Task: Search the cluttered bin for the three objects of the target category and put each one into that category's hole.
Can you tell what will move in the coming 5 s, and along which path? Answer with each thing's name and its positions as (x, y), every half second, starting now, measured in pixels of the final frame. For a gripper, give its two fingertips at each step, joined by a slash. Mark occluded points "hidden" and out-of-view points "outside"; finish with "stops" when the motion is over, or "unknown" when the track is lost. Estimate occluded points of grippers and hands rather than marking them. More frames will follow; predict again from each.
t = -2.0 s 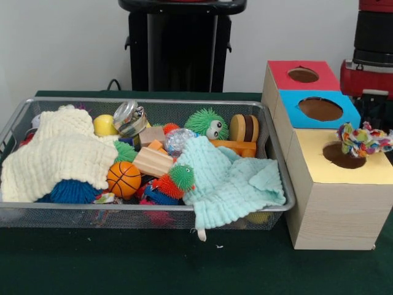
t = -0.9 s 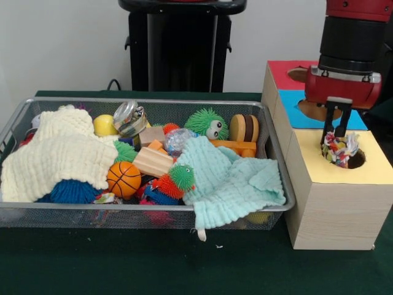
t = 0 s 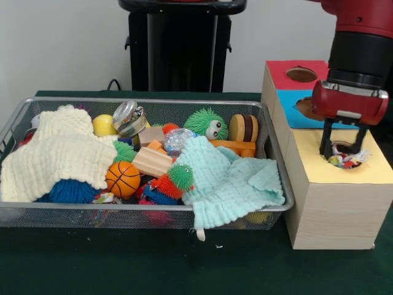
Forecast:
multicoloured rope toy: (346, 158) (348, 158) (349, 154) (350, 147) (351, 138) hidden hidden hidden hidden hidden hidden
wooden sorting box with three holes: (326, 159) (327, 159) (328, 157) (329, 153) (329, 149) (327, 159) stops
gripper: (346, 163)/(327, 159) (348, 163)/(325, 159) (348, 162)/(325, 158) (351, 148)/(328, 144) (351, 143)/(328, 139) (333, 133)/(333, 133) (329, 123)/(329, 123) (333, 119)/(333, 119) (328, 119)/(302, 114) (248, 107)/(219, 100) (180, 101)/(152, 94)

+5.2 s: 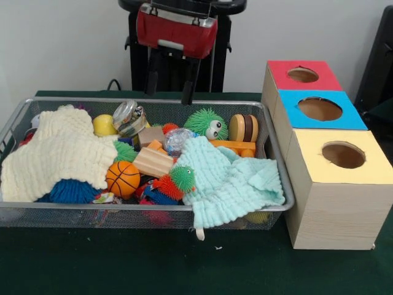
gripper: (176, 102)/(149, 95) (176, 109)/(150, 105) (160, 115)/(135, 113) (123, 116)/(98, 114) (136, 130)/(109, 128) (170, 146)/(144, 147) (143, 148)/(118, 148) (107, 148)/(81, 146) (100, 152)/(74, 150) (92, 163)/(64, 161) (105, 185)/(76, 184)

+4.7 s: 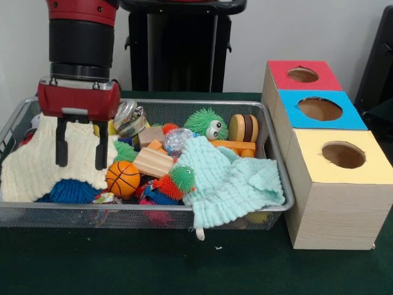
gripper: (91, 168)/(63, 166) (114, 191)/(85, 189) (148, 198)/(120, 198) (147, 198)/(119, 198) (125, 196)/(97, 195) (107, 193)/(79, 191) (108, 193)/(80, 192) (112, 195)/(84, 194) (120, 200)/(95, 199) stops

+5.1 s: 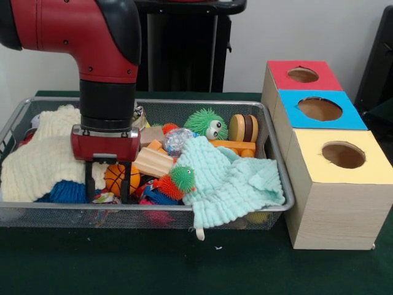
gripper: (117, 199)/(92, 199) (112, 205)/(87, 205) (105, 215)/(81, 216) (88, 216)/(88, 216) (91, 204)/(91, 204) (80, 174)/(80, 174) (95, 172)/(67, 171) (100, 173)/(72, 172) (111, 180)/(84, 180) (129, 189)/(103, 190) (133, 191)/(108, 192)

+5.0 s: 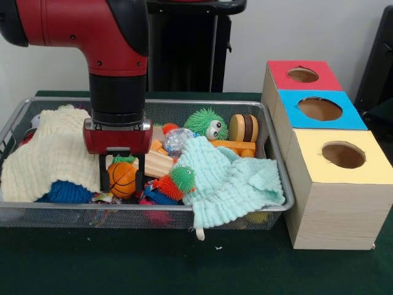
gripper: (133, 191)/(108, 192) (132, 191)/(107, 192) (131, 191)/(106, 191) (117, 189)/(92, 189) (94, 188)/(69, 187) (97, 193)/(72, 192) (99, 193)/(74, 192) (96, 193)/(71, 192) (103, 195)/(79, 195) (107, 195)/(82, 195) (110, 195)/(86, 194)

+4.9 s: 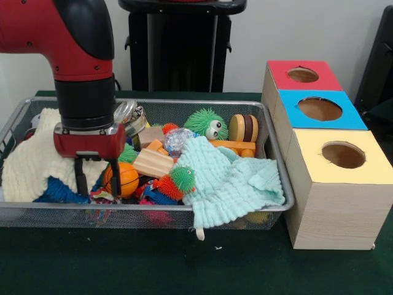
multicoloured rope toy: (103, 205) (103, 205) (107, 208) (110, 209) (110, 209) (109, 208) (107, 207) (104, 207) (102, 206) (99, 207) (103, 201)
small orange basketball: (122, 179) (122, 179) (123, 179) (125, 181) (125, 180) (125, 179) (118, 178) (111, 177) (112, 178) (119, 183) (126, 179)
gripper: (109, 195)/(85, 195) (112, 195)/(88, 195) (130, 199)/(106, 199) (137, 203)/(113, 203) (135, 201)/(111, 202) (136, 199)/(112, 200) (129, 201)/(105, 202) (113, 205)/(89, 205) (106, 207)/(83, 208) (92, 209)/(92, 209) (97, 197)/(97, 197)

